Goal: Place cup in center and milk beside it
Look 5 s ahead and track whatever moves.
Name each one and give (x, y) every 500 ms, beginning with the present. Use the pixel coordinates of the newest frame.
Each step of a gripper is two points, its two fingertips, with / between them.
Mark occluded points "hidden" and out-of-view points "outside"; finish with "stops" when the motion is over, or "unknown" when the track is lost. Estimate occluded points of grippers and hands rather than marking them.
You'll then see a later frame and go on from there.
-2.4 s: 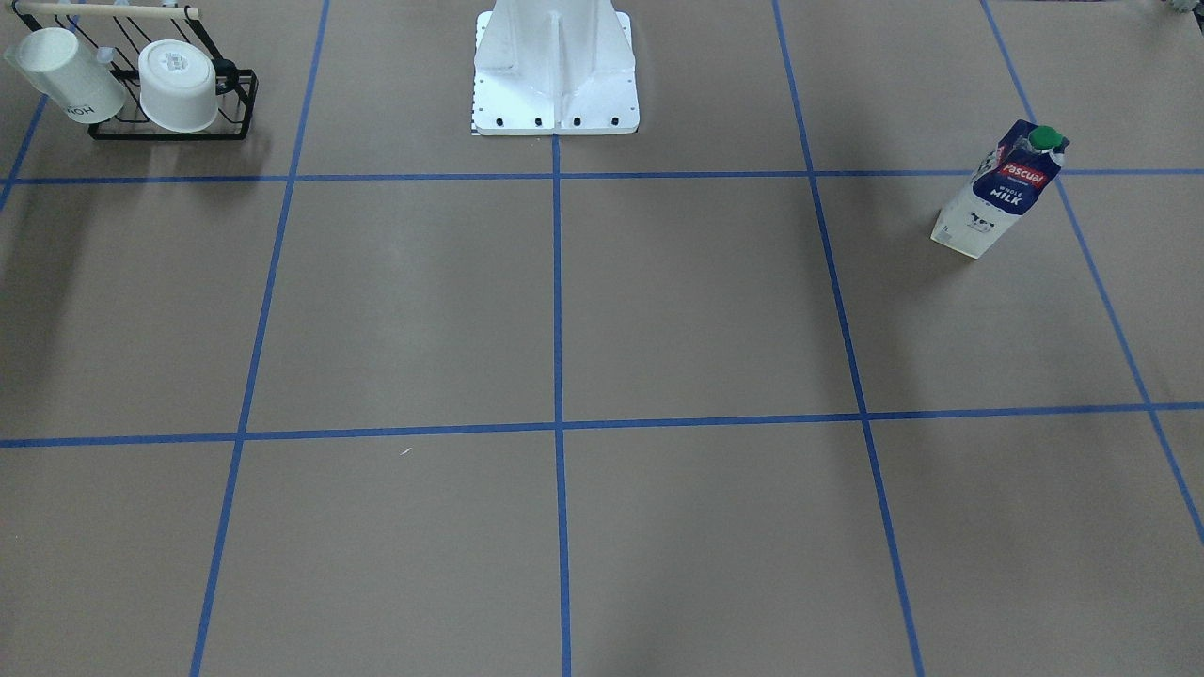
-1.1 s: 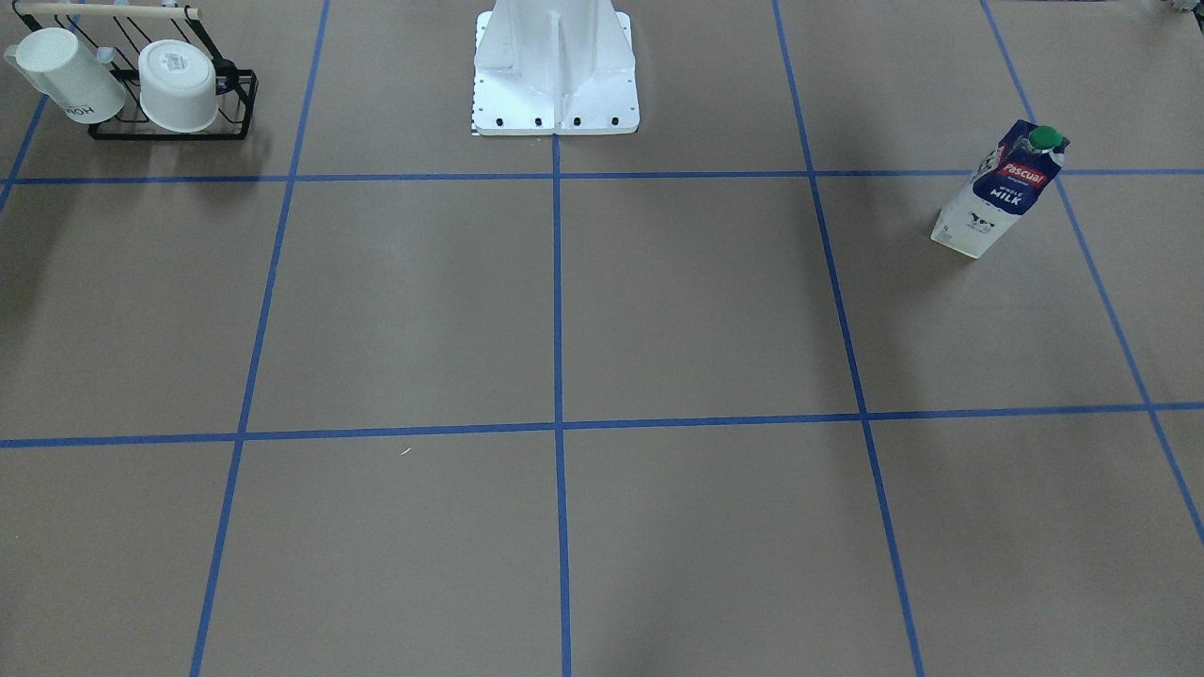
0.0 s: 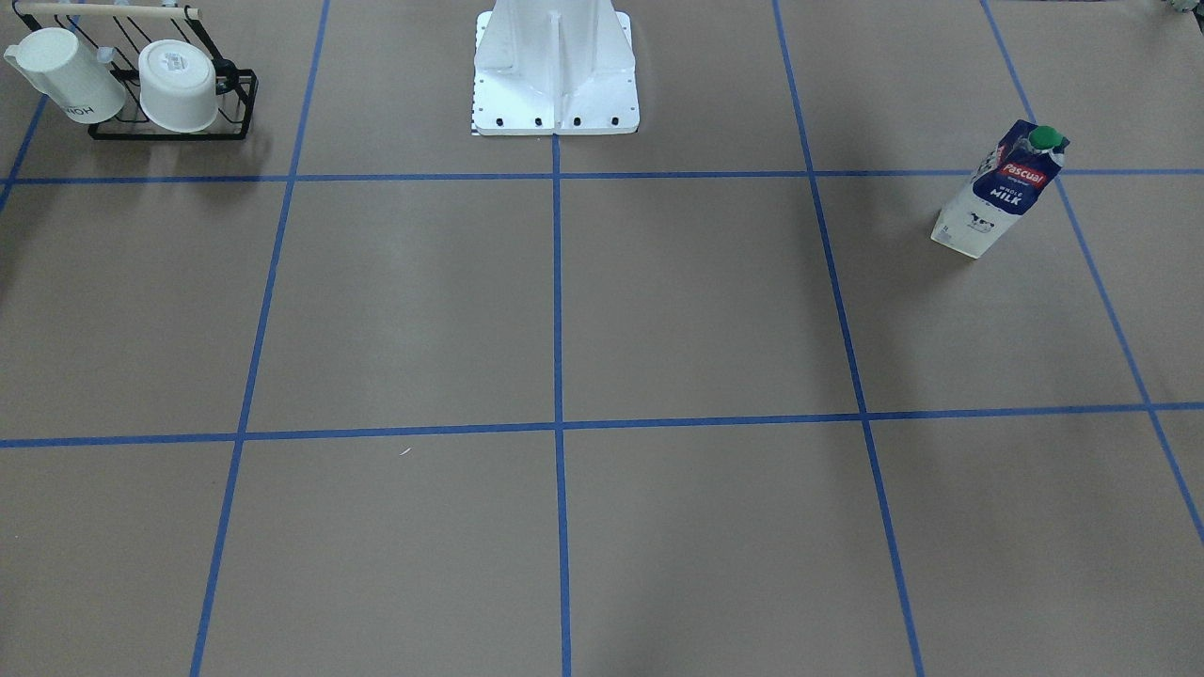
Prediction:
white mug with grey inside: hidden hidden hidden hidden hidden hidden hidden (229, 444) (374, 437) (518, 430) (543, 435)
robot's right gripper: outside outside outside outside outside outside outside (180, 434)/(143, 440) (444, 411)/(412, 412) (512, 416)/(485, 412) (526, 405)/(493, 400)

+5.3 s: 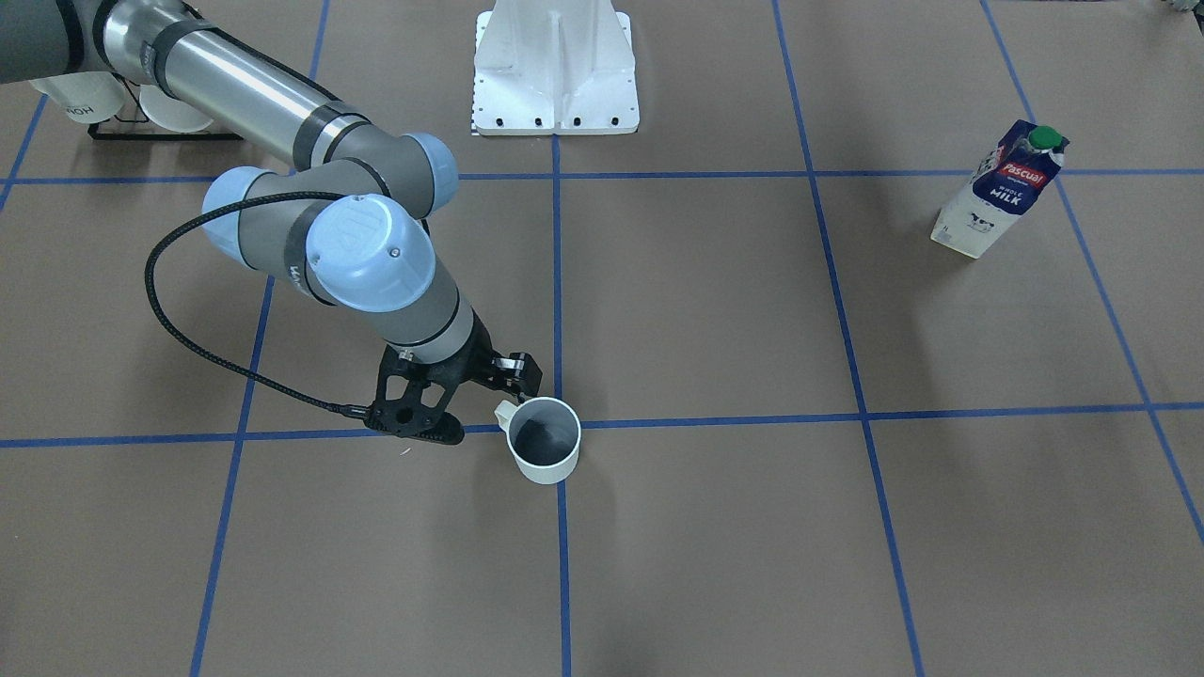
blue and white milk carton: (999, 190) (999, 190) (999, 190) (999, 190) (999, 190) (999, 190) (998, 190) (996, 191) (994, 192) (980, 201) (948, 237)
robot's left gripper: outside outside outside/(1182, 198) (1163, 175)/(1090, 158) (1083, 174)/(1016, 153) (1074, 170)/(1008, 149) (1060, 170)/(996, 149) (1062, 168)/(998, 148) (1048, 167)/(1002, 154) (1026, 161)/(996, 151) (992, 216)/(955, 210)
robot's right gripper: (518, 396)/(458, 387) (455, 396)/(380, 384) (291, 405)/(213, 398) (192, 414)/(111, 411) (174, 415)/(92, 412) (174, 415)/(93, 412) (178, 413)/(97, 409) stops

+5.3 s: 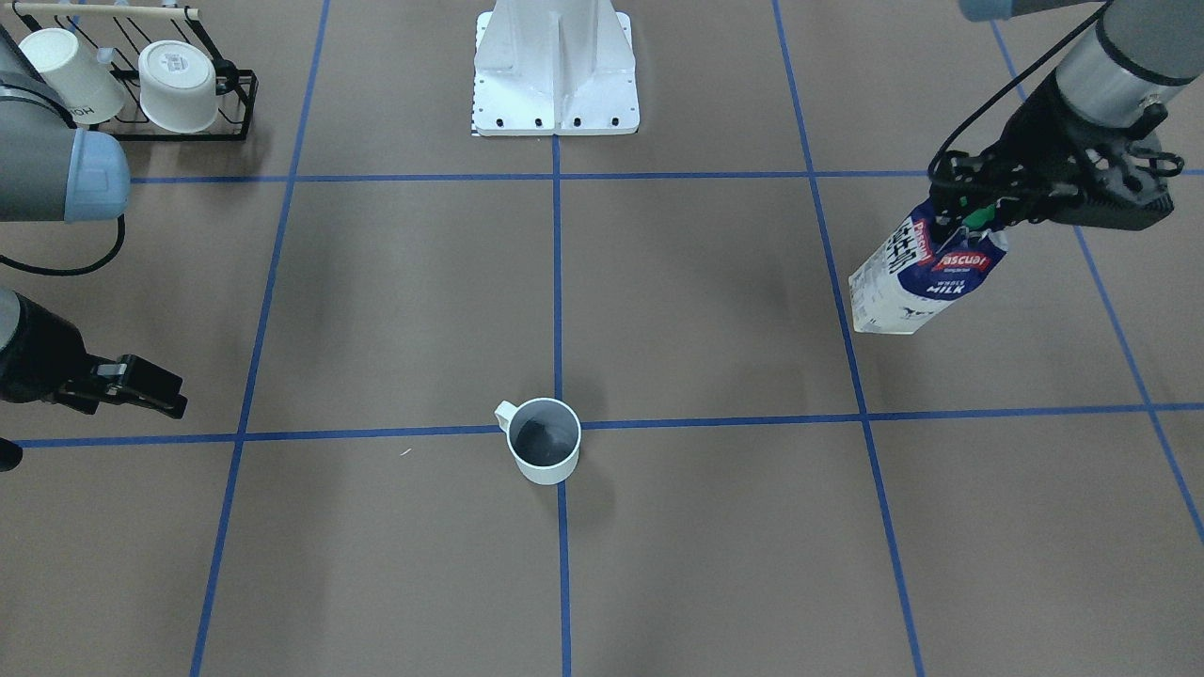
blue and white milk carton: (924, 269) (745, 377) (668, 409) (625, 419) stops
robot's left gripper: (934, 269)/(892, 269) (775, 350)/(734, 355) (689, 386)/(649, 392) (653, 402)/(614, 406) (667, 388)/(595, 395) (858, 304)/(767, 308) (1155, 256)/(1066, 247) outside outside outside outside
robot's right gripper: (178, 409)/(97, 407) (171, 410)/(90, 409) (171, 409)/(90, 408) (170, 411)/(88, 409) (169, 409)/(86, 412) (75, 413)/outside outside outside outside stops

